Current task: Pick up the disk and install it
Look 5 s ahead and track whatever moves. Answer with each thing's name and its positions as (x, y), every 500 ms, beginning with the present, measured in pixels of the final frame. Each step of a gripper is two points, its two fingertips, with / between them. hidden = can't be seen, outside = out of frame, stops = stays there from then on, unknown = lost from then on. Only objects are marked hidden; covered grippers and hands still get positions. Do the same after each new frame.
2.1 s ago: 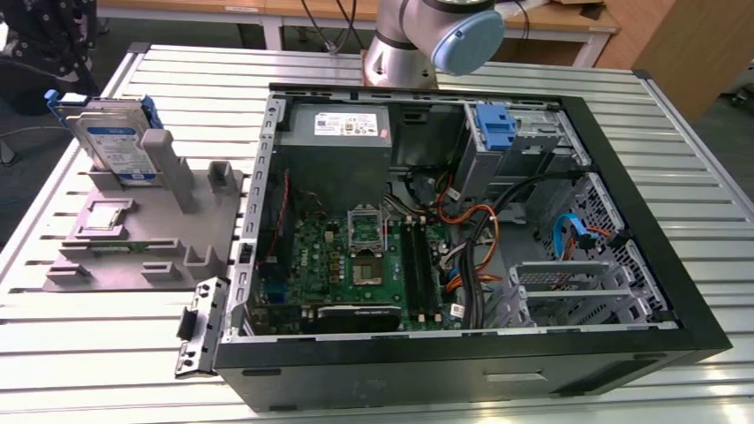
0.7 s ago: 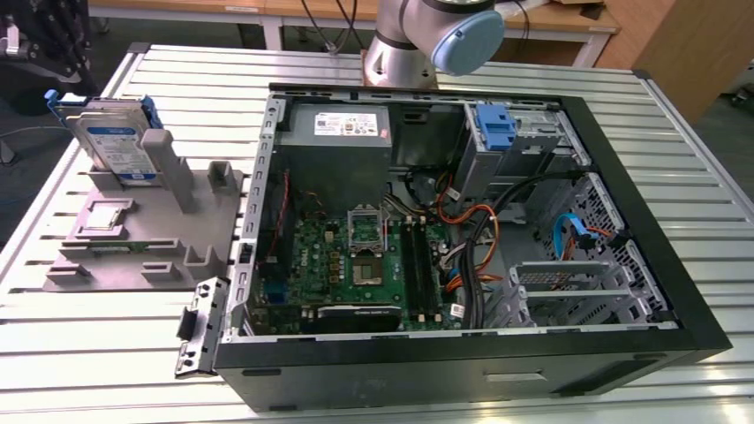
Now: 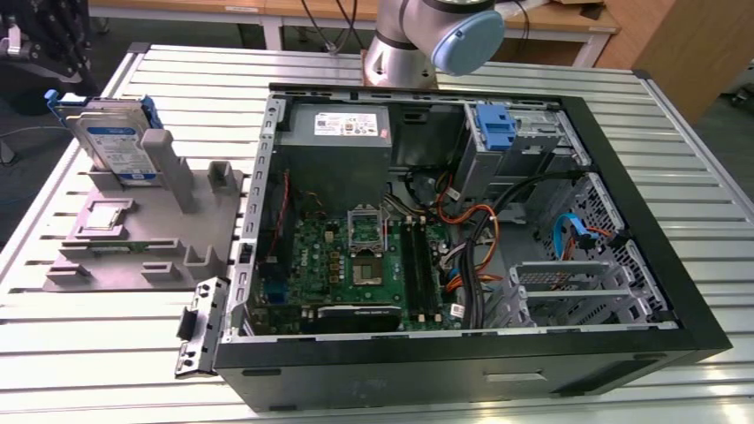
gripper: (93, 104)/(93, 104) (96, 104)/(96, 104) (98, 106)/(97, 106) (98, 107)/(98, 107) (98, 107)/(98, 107) (99, 104)/(97, 110) (102, 99)/(93, 115) (104, 92)/(89, 119) (105, 91)/(88, 120) (107, 95)/(91, 125) (110, 100)/(94, 130)

